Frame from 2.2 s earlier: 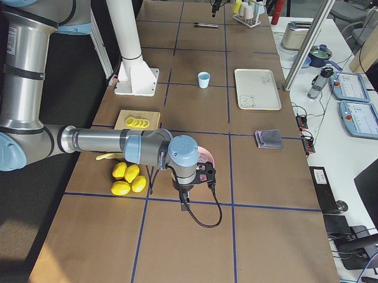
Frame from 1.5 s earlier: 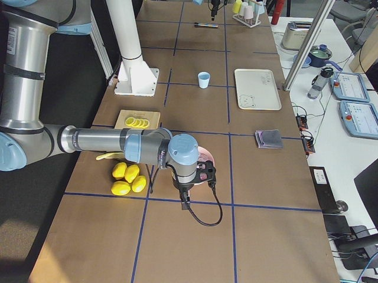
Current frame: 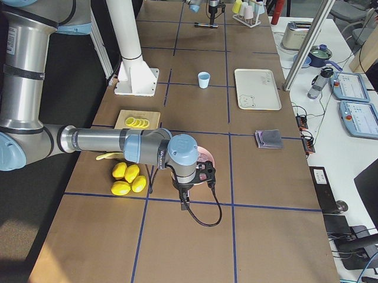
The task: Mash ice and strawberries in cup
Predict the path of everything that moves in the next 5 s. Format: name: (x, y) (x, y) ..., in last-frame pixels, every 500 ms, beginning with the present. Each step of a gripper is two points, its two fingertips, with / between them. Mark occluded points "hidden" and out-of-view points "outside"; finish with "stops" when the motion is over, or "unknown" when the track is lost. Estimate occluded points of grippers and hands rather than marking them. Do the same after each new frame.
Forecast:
steel muddler with black tip: (206, 25) (207, 25) (209, 24) (212, 23) (224, 21) (228, 24) (221, 35) (207, 49) (208, 54) (207, 60) (206, 67)
robot's left gripper: (211, 25)/(210, 30) (211, 26)/(209, 30) (210, 28)/(210, 30) (216, 25)/(216, 26) (231, 21)/(229, 22) (237, 22)/(234, 23) (227, 34)/(223, 34) (211, 45)/(206, 46) (211, 50)/(207, 51) (211, 56)/(207, 57) (208, 63)/(204, 64)

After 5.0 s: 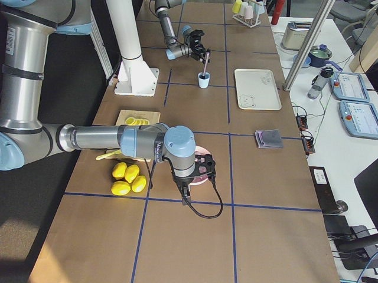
steel muddler with black tip: (206, 67) (207, 60) (208, 54) (215, 48) (221, 42) (219, 31) (217, 20) (214, 18) (209, 21) (209, 25) (209, 26)
robot's left gripper: (208, 63)/(204, 64) (208, 60)/(204, 61) (212, 50)/(207, 51) (218, 49)/(215, 51) (228, 43)/(225, 45) (233, 29)/(232, 31) (227, 18)/(226, 21) (216, 19)/(215, 22) (213, 23)/(213, 25) (214, 28)/(213, 30) (214, 26)/(213, 31)

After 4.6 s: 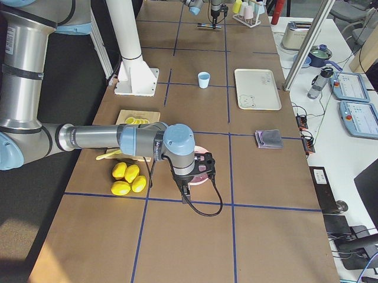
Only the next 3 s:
robot's left gripper: (213, 28)/(213, 30) (214, 25)/(212, 31) (218, 12)/(215, 18) outside outside outside outside

